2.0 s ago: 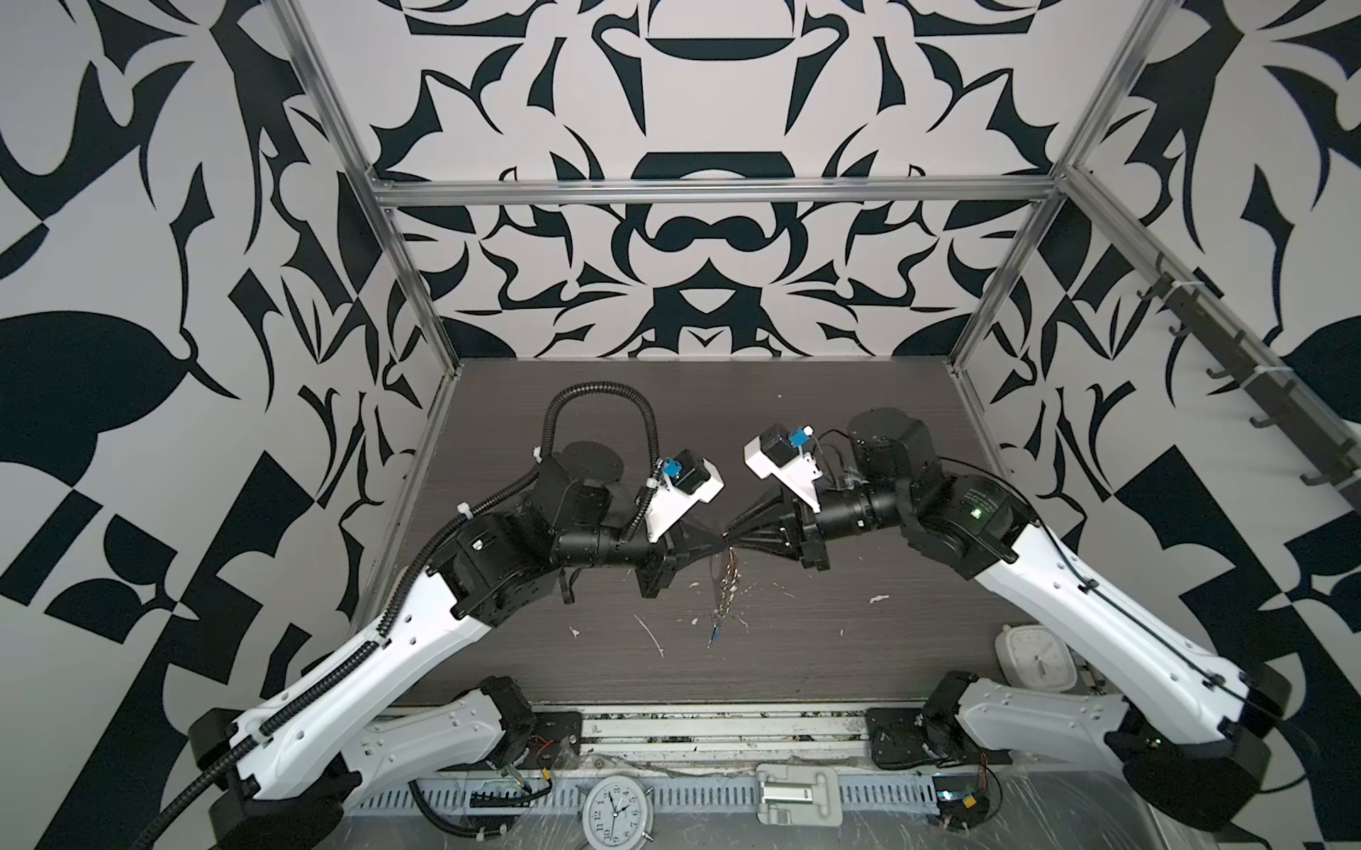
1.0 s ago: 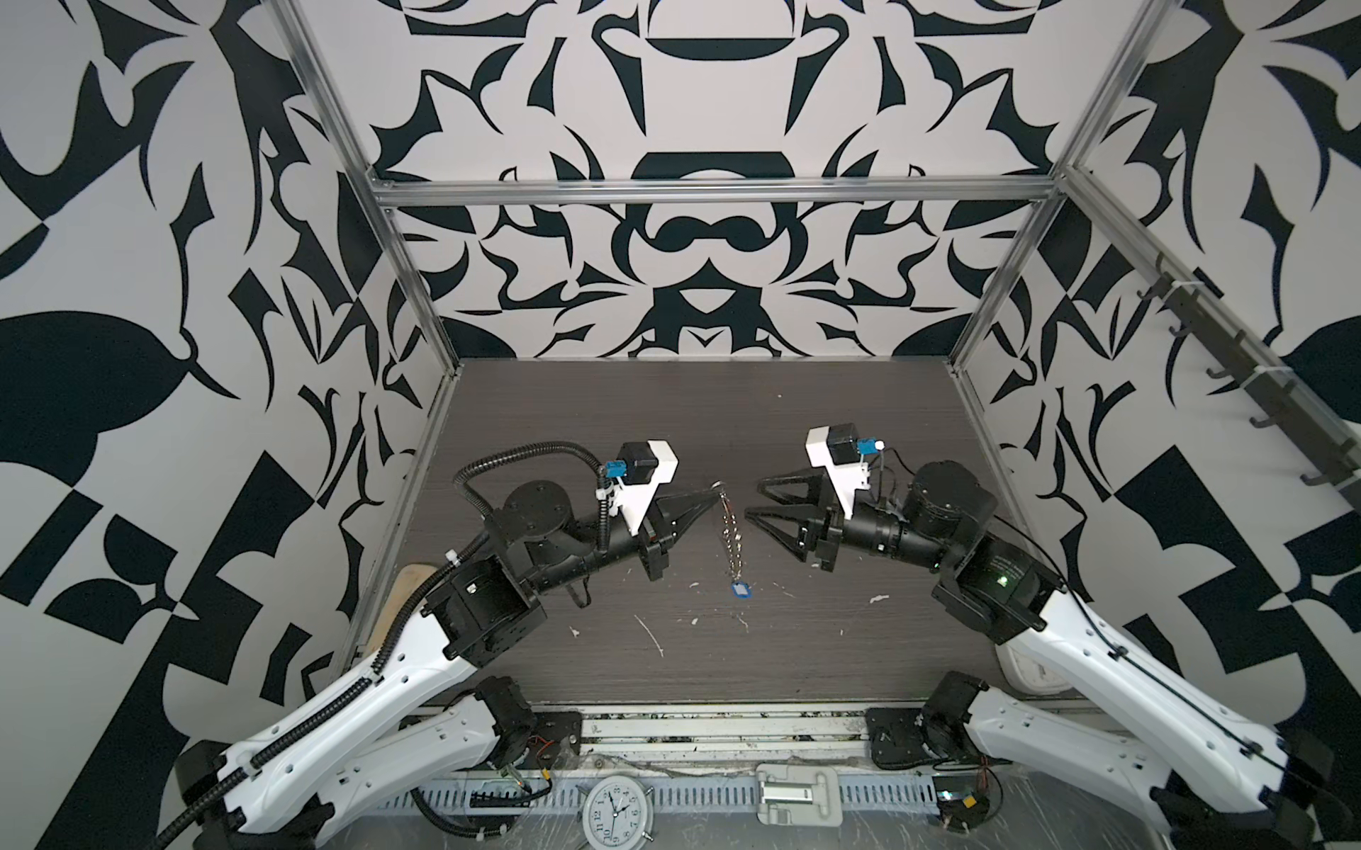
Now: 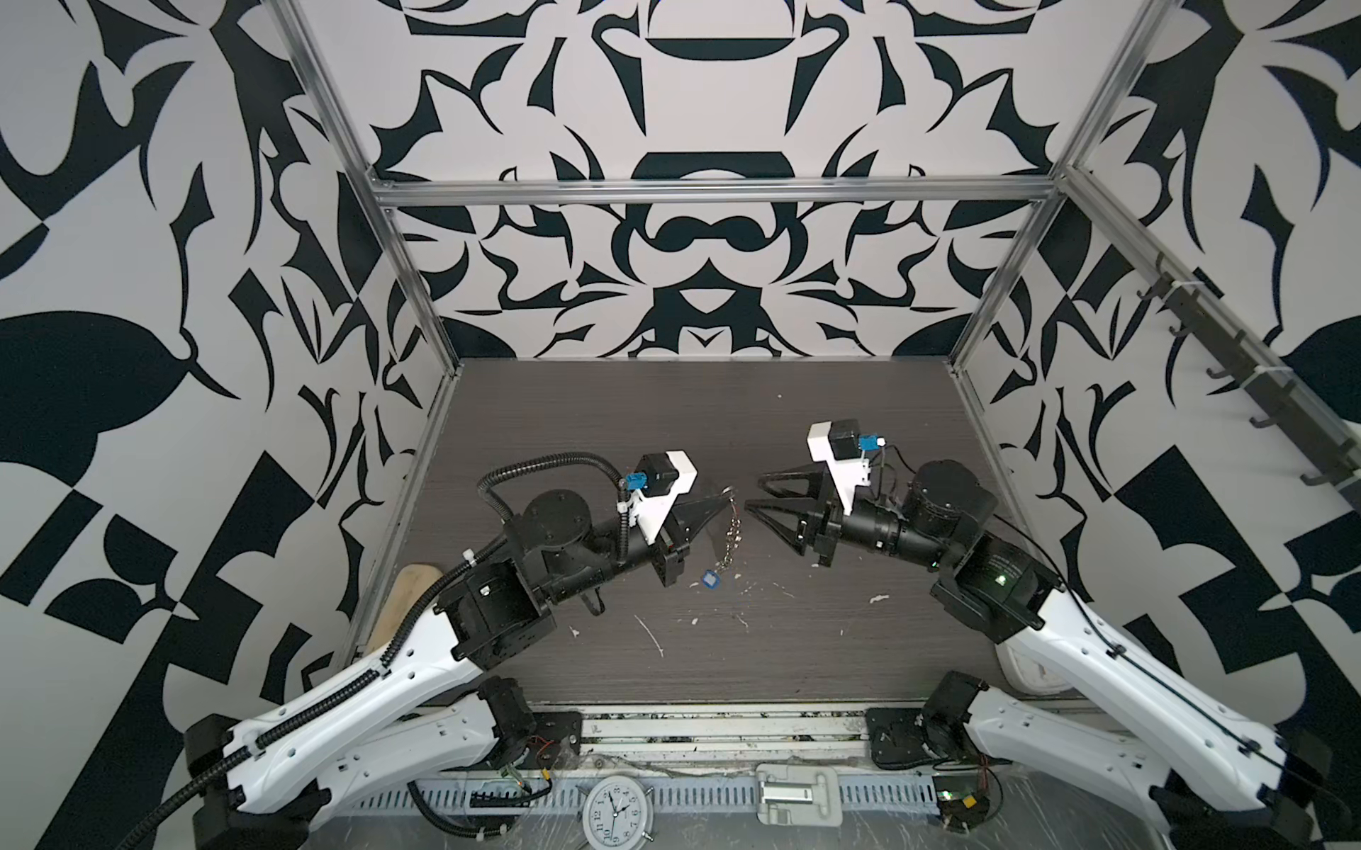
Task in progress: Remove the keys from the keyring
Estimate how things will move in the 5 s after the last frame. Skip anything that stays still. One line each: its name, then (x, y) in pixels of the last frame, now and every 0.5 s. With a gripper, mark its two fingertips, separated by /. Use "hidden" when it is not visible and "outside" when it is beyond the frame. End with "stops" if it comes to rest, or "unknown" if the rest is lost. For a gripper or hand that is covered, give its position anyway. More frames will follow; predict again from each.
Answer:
large metal keyring with small rings: (732, 533) (736, 538) (738, 539) (741, 541) (734, 544) (732, 550) (735, 554) (730, 578) (728, 597) stops
blue-headed key: (710, 580) (740, 595) (743, 594) (747, 593) (727, 593) (728, 600) (734, 597) (713, 619) (717, 632) stops
red-headed key: (734, 525) (736, 527) (738, 529) (741, 532) (736, 538) (734, 541) (735, 545) (732, 570) (730, 590) stops
robot's left gripper: (726, 496)/(726, 497) (724, 496)/(725, 496) (731, 505)/(732, 505) (727, 500)/(728, 500) (724, 506)/(724, 506) (727, 514)/(727, 514) (727, 518)/(727, 518) (726, 539)/(726, 539) (726, 566)/(727, 566) stops
robot's right gripper: (747, 504)/(755, 482) (745, 503)/(754, 482) (750, 498)/(757, 484) (760, 493)/(769, 479) (746, 513)/(757, 492) (727, 558)/(734, 527) (736, 559)/(745, 526) (751, 547)/(759, 518) (736, 583)/(736, 549) stops

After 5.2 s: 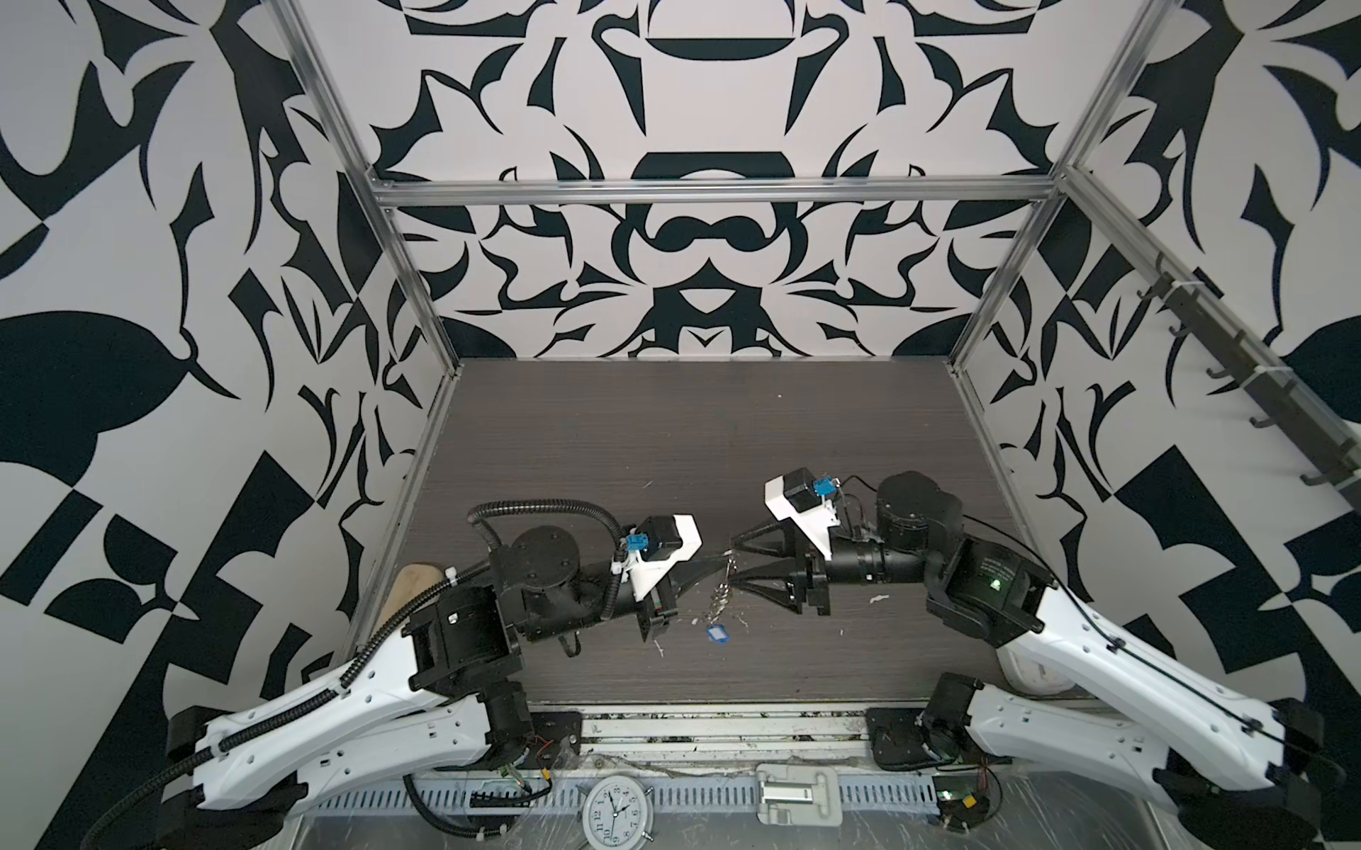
large metal keyring with small rings: (721, 591) (727, 595) (717, 586) (715, 580) (719, 576) (723, 569) (717, 548) (716, 542) (715, 535) (704, 527) (702, 527)
blue-headed key: (717, 633) (719, 646) (707, 635) (712, 631) (729, 631) (729, 625) (708, 582) (712, 585) (717, 589) (695, 569) (704, 582)
red-headed key: (725, 584) (727, 584) (723, 579) (726, 562) (734, 540) (732, 538) (732, 527) (734, 521) stops
robot's left gripper: (725, 558)/(726, 558) (724, 555)/(724, 555) (724, 552)/(724, 552) (723, 548)/(723, 548) (720, 541)/(720, 541) (716, 533)/(716, 533) (710, 516)/(710, 516) (708, 499)/(708, 499) (703, 488)/(703, 489) (696, 477)/(696, 477) (696, 475)/(696, 475)
robot's right gripper: (730, 580)/(732, 546) (730, 572)/(733, 541) (729, 574)/(732, 542) (723, 560)/(727, 540) (729, 545)/(729, 544) (734, 540)/(734, 539) (736, 528)/(736, 527) (737, 516)/(738, 515) stops

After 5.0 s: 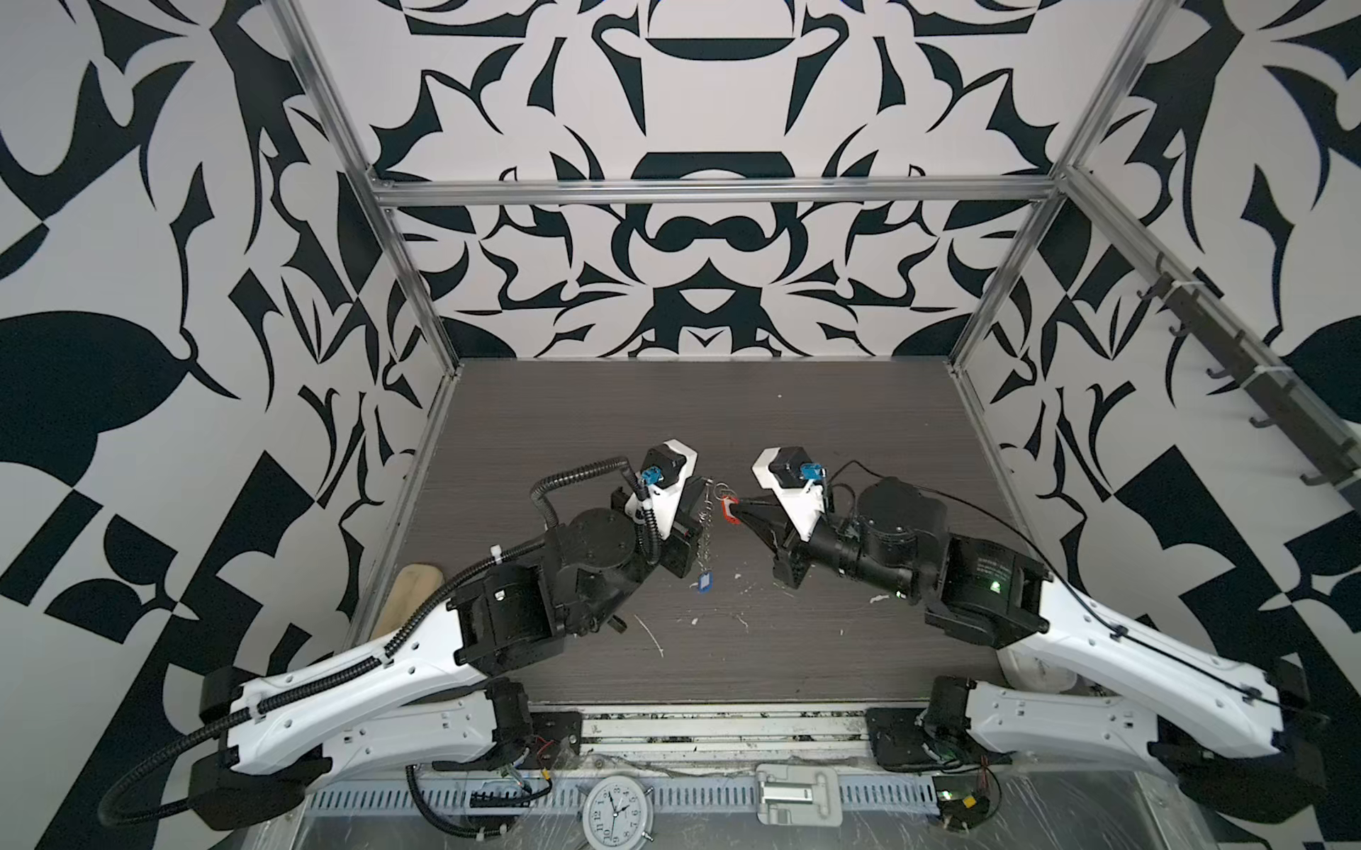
large metal keyring with small rings: (702, 527) (699, 526) (695, 525) (689, 525) (691, 525) (698, 535) (722, 589) (732, 610) stops
blue-headed key: (704, 582) hidden (691, 576) (685, 580) (695, 575) (699, 579) (675, 616) (666, 631) stops
red-headed key: (732, 510) (729, 511) (722, 512) (715, 510) (711, 509) (719, 521) (772, 588) (793, 614) stops
robot's left gripper: (696, 475)/(696, 475) (696, 478)/(696, 478) (693, 480)/(693, 480) (688, 479)/(688, 479) (686, 481)/(686, 481) (684, 483)/(684, 483) (672, 468)/(672, 468) (633, 467)/(693, 499) (613, 466)/(677, 491) (625, 473)/(689, 497) (706, 525)/(748, 553)
robot's right gripper: (731, 510)/(732, 509) (730, 512)/(730, 512) (723, 514)/(724, 514) (715, 511)/(715, 511) (706, 514)/(706, 513) (703, 516)/(703, 515) (712, 560)/(723, 542) (733, 546)/(753, 525) (770, 589)/(792, 585) (786, 613)/(805, 614) (821, 592)/(840, 594)

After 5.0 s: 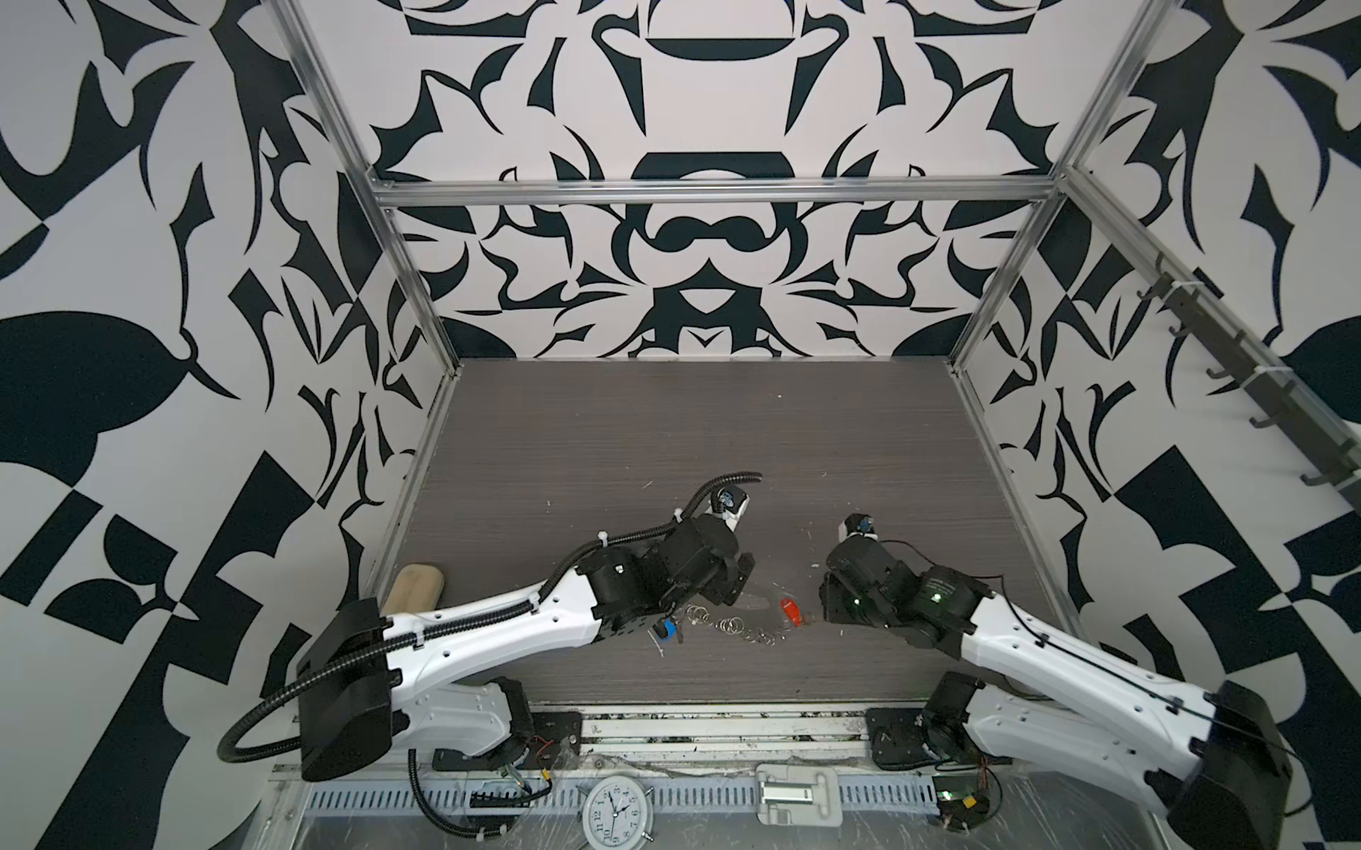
large metal keyring with small rings: (732, 610) hidden hidden hidden hidden (732, 610) hidden (747, 591) (721, 560) (727, 574) (725, 576)
blue-headed key: (666, 631) hidden hidden hidden hidden hidden hidden (703, 617) (693, 602) (755, 610) (751, 619)
red-headed key: (793, 614) hidden hidden hidden hidden hidden hidden hidden (750, 529) (733, 559) (725, 562)
robot's left gripper: (706, 525)/(748, 553) (738, 578)/(765, 603) (778, 607)/(794, 634) (786, 606)/(799, 632) (785, 618)/(794, 637) (790, 623)/(792, 628) (790, 613)/(790, 613) (771, 552)/(771, 552) (736, 532)/(736, 532) (723, 538)/(723, 538) (719, 536)/(719, 536)
robot's right gripper: (821, 592)/(840, 594) (872, 568)/(893, 573) (883, 574)/(904, 579) (886, 575)/(908, 581) (889, 574)/(911, 580) (889, 574)/(911, 580) (887, 574)/(909, 580) (843, 551)/(863, 552) (765, 536)/(780, 522) (732, 538)/(738, 523) (722, 544)/(726, 527)

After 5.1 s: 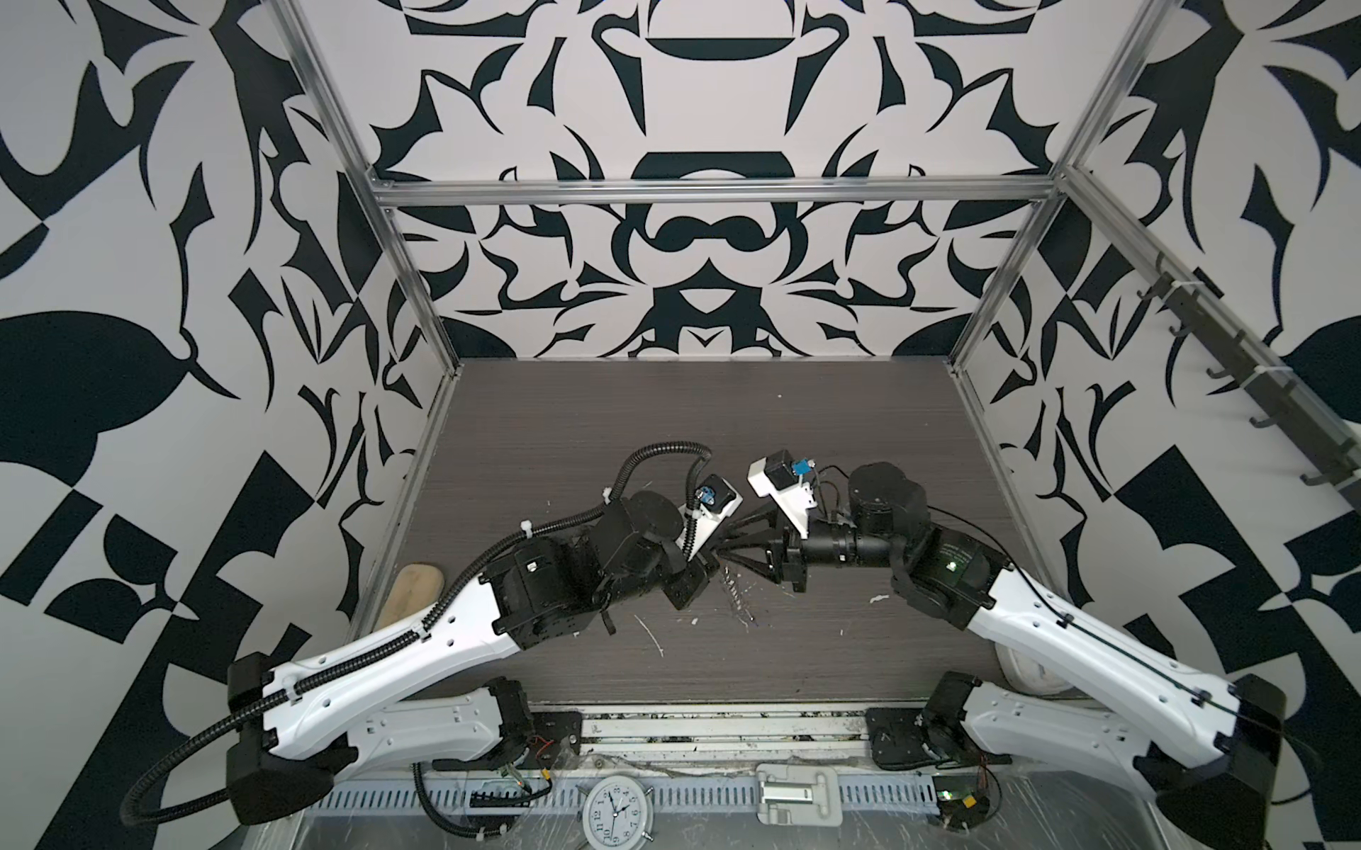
blue-headed key: (751, 620) (691, 633) (712, 601) (728, 630) (672, 616) hidden hidden (695, 626) (738, 599) (737, 608) (689, 618)
robot's left gripper: (719, 536)/(719, 536) (713, 538)/(713, 538) (709, 539)/(710, 539) (690, 521)/(710, 543) (691, 536)/(711, 559) (699, 538)/(707, 546) (701, 537)/(710, 547) (707, 546)/(707, 546) stops

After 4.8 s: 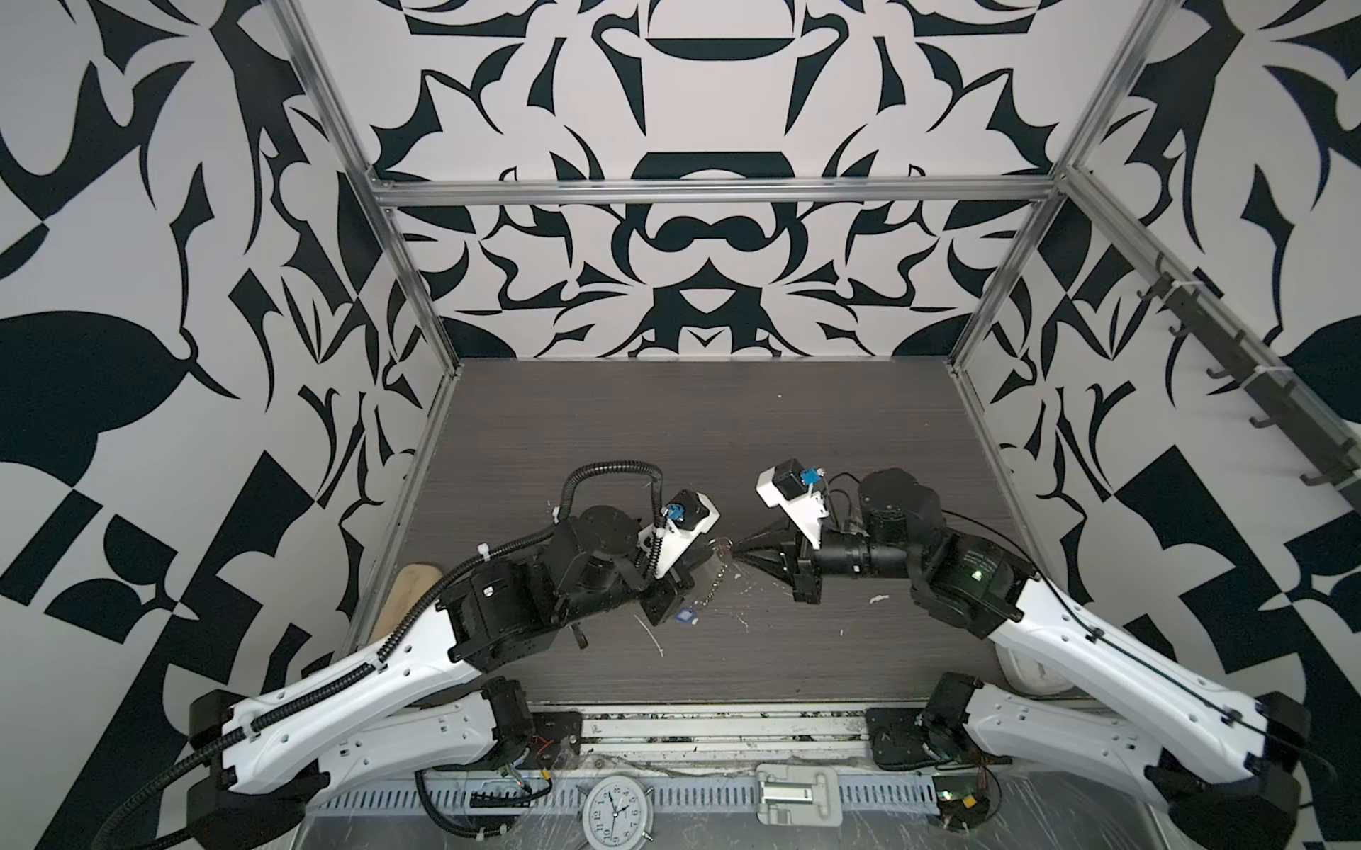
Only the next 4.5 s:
large metal keyring with small rings: (708, 572) (712, 576) (732, 589) stops
blue-headed key: (685, 616) (695, 620) (749, 635) (712, 627) (743, 640) (739, 633) (734, 627) (700, 625) (717, 633) (726, 630)
red-headed key: (725, 555) (732, 572) stops
robot's left gripper: (708, 549)/(708, 549) (711, 551)/(711, 551) (715, 560)/(715, 560) (717, 562)/(717, 562) (687, 530)/(707, 564) (711, 538)/(724, 560) (718, 538)/(726, 551) (721, 543)/(729, 556) stops

